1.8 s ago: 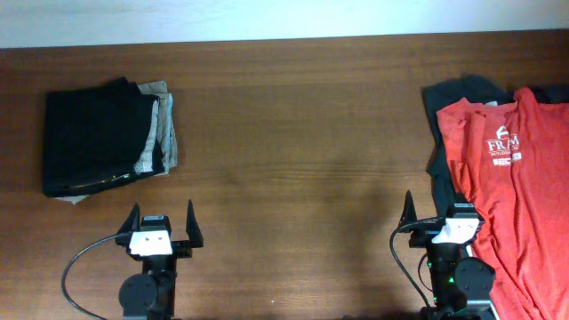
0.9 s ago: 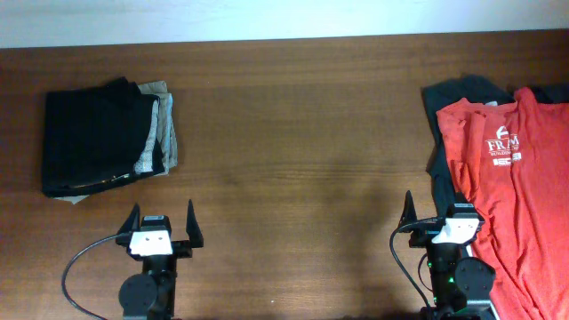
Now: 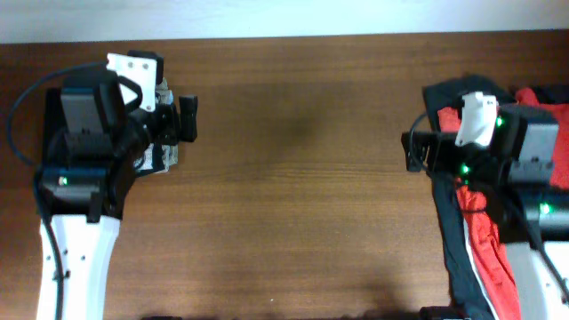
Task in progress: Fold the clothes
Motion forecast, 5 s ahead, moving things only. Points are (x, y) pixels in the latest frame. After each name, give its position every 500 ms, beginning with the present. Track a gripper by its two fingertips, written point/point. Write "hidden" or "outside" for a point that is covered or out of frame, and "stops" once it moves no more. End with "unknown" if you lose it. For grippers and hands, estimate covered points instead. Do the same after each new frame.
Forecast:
red printed T-shirt: (516, 204) (516, 204) (526, 194) (398, 198) (347, 200) (281, 168) (282, 156) (295, 146) (297, 144) (296, 150) (297, 155)
robot's left gripper: (139, 97)/(192, 102) (183, 114)/(224, 119) (183, 114)/(224, 119) (90, 72)/(152, 74) (259, 118)/(287, 135) (167, 86)/(186, 89) (143, 52)/(187, 59) (100, 69)/(153, 74) (185, 208)/(215, 207) (178, 243)/(178, 243) (165, 239)/(165, 239)
robot's right gripper: (402, 137)/(448, 136) (472, 143)/(500, 165) (480, 128)/(481, 128) (253, 167)/(288, 147) (384, 128)/(425, 134) (399, 129)/(434, 142) (410, 115)/(410, 115) (440, 54)/(469, 74) (391, 169)/(422, 188) (395, 175)/(429, 193) (431, 239)/(431, 239)

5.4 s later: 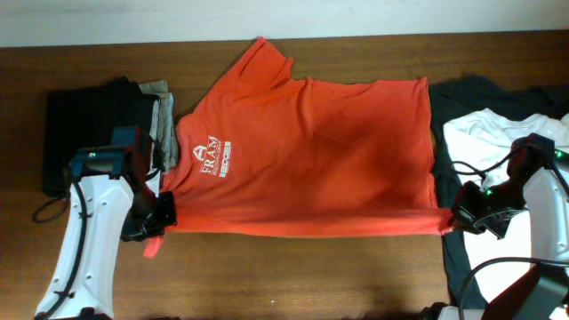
red printed T-shirt: (298, 158) (302, 133) (302, 134) (302, 135) (296, 149) (290, 164) (289, 166) (293, 165) stops
robot's left gripper: (160, 237)/(160, 237) (186, 170)/(186, 170) (176, 156)/(205, 154) (174, 191)/(176, 190) (161, 202)/(161, 202) (138, 197)/(157, 190) (167, 172)/(187, 167) (195, 176)/(219, 178) (210, 163)/(210, 163) (195, 186)/(210, 188) (181, 135)/(194, 138)
robot's right gripper: (449, 224)/(450, 224) (450, 163)/(450, 163) (425, 149)/(439, 164) (423, 193)/(438, 205) (436, 213)/(437, 213) (420, 194)/(436, 208) (415, 207)/(415, 207) (429, 169)/(429, 169) stops

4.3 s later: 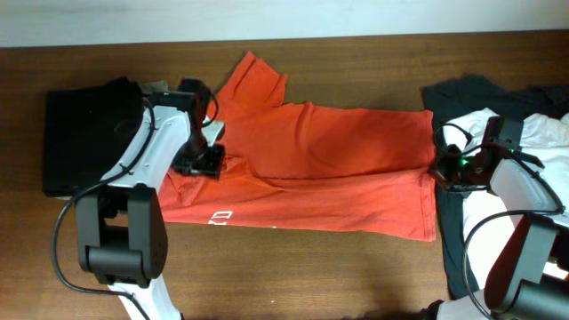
robot's left gripper: (200, 172)/(220, 174) (196, 154)/(196, 154) (212, 170)/(224, 174) (170, 143)/(182, 146) (206, 149)/(207, 149) (223, 166)/(244, 172) (231, 157)/(245, 162) (237, 157)/(237, 157) (220, 128)/(240, 140) (201, 132)/(202, 132) (226, 155)/(242, 159)

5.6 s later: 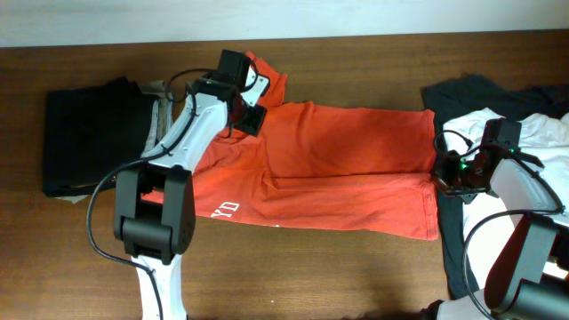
red printed T-shirt: (295, 162) (295, 162) (295, 162) (293, 169) (290, 179) (292, 185) (292, 185) (293, 184) (293, 191) (293, 209) (292, 212)
robot's left gripper: (243, 117)/(262, 124) (207, 106)/(244, 117) (209, 90)/(247, 100) (154, 175)/(198, 174) (182, 238)/(182, 238) (166, 124)/(200, 125) (215, 85)/(231, 89) (223, 80)/(223, 80) (210, 85)/(210, 85) (185, 170)/(185, 170) (173, 199)/(186, 199)
robot's right gripper: (431, 178)/(434, 181) (448, 101)/(462, 110) (435, 156)/(452, 170) (409, 221)/(414, 228) (415, 237)/(416, 238) (425, 172)/(441, 184) (419, 160)/(434, 173) (411, 128)/(429, 139) (423, 128)/(424, 128) (444, 189)/(445, 189) (443, 211)/(467, 225)

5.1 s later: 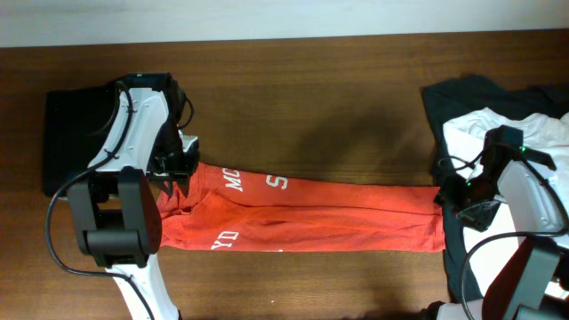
red printed T-shirt: (292, 212) (292, 212) (290, 212) (290, 212) (290, 212) (290, 213) (290, 213) (290, 213) (307, 207) (314, 202) (303, 204)
robot's left gripper: (174, 196)/(187, 197) (185, 184)/(185, 184) (183, 168)/(194, 167) (183, 166)/(195, 165) (182, 166)/(196, 165) (181, 165)/(197, 164) (181, 165)/(197, 163) (180, 163)/(198, 162) (176, 155)/(195, 153) (172, 146)/(194, 145) (172, 146)/(194, 145)
robot's right gripper: (436, 206)/(461, 223) (415, 210)/(438, 226) (413, 215)/(431, 227) (463, 202)/(465, 204) (491, 221)/(493, 224) (432, 197)/(449, 210) (418, 206)/(428, 213) (419, 212)/(430, 222) (473, 171)/(474, 171) (344, 182)/(345, 183) (335, 181)/(341, 183)

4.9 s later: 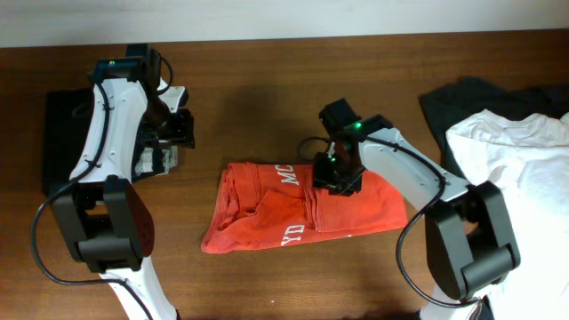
red printed T-shirt: (303, 204) (303, 204) (295, 203) (281, 201) (277, 199) (272, 197) (280, 196) (285, 197) (286, 197) (289, 197) (294, 191)
robot's left gripper: (172, 146)/(194, 145) (204, 188)/(228, 185) (251, 218)/(254, 218) (237, 163)/(238, 163) (253, 181)/(293, 199) (242, 184)/(258, 187) (243, 183)/(259, 186) (242, 182)/(258, 186) (242, 181)/(258, 184) (251, 202)/(254, 202) (227, 152)/(246, 150)
robot's right gripper: (314, 187)/(328, 191) (323, 204)/(329, 206) (323, 203)/(328, 205) (344, 181)/(348, 183) (349, 181)/(354, 183) (278, 222)/(289, 220) (313, 208)/(331, 209) (328, 178)/(351, 184) (341, 154)/(343, 155) (309, 157)/(312, 158) (326, 198)/(329, 199)

